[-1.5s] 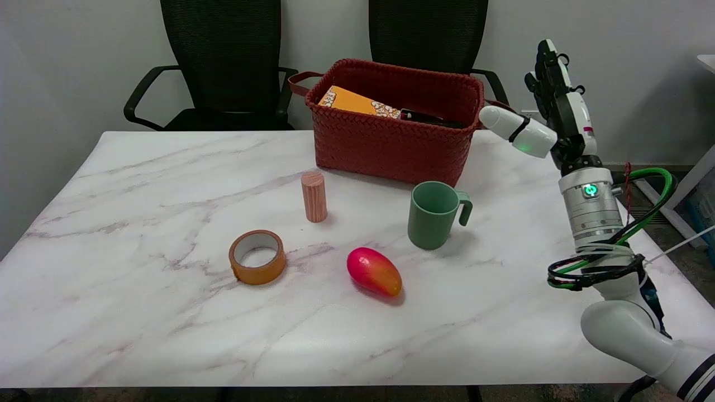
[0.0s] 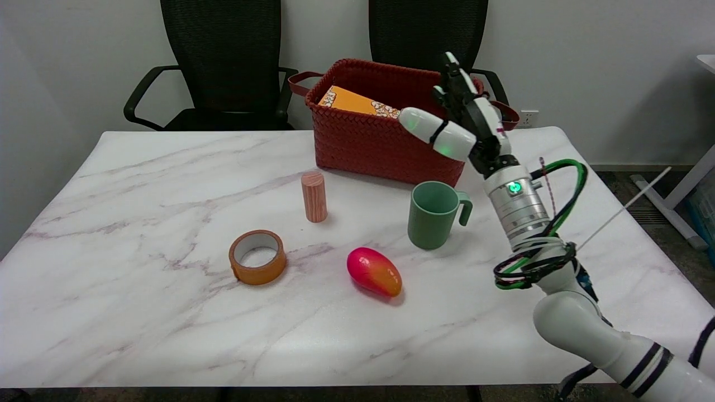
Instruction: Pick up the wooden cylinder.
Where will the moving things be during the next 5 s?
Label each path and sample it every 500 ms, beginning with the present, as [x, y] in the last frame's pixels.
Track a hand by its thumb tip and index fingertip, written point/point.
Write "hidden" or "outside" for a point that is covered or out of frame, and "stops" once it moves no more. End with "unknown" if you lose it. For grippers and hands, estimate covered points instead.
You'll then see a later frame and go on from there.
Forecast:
white five-fingered robot hand: [402, 116]/[448, 54] [361, 119]/[399, 66] [330, 124]/[365, 79] [313, 132]/[347, 93] [301, 140]/[335, 106] [290, 149]/[327, 117] [286, 155]/[322, 129] [283, 160]/[319, 138] [280, 167]/[316, 144] [272, 189]/[312, 147] [271, 202]/[311, 149]

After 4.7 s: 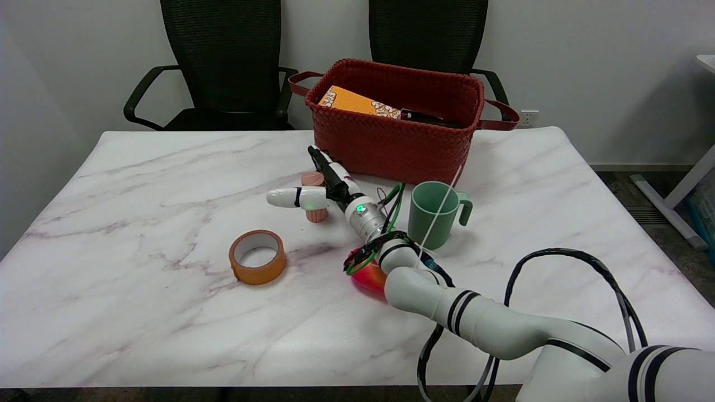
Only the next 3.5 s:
pinkish wooden cylinder: [314, 197] [314, 197] [314, 197] [317, 198] [321, 200] [330, 203] [334, 192] [337, 168]
white five-fingered robot hand: [269, 198]/[311, 147] [274, 204]/[312, 150] [278, 205]/[317, 152] [284, 197]/[314, 160] [290, 189]/[309, 170] [291, 184]/[314, 180] [295, 168]/[322, 167] [300, 138]/[326, 140]

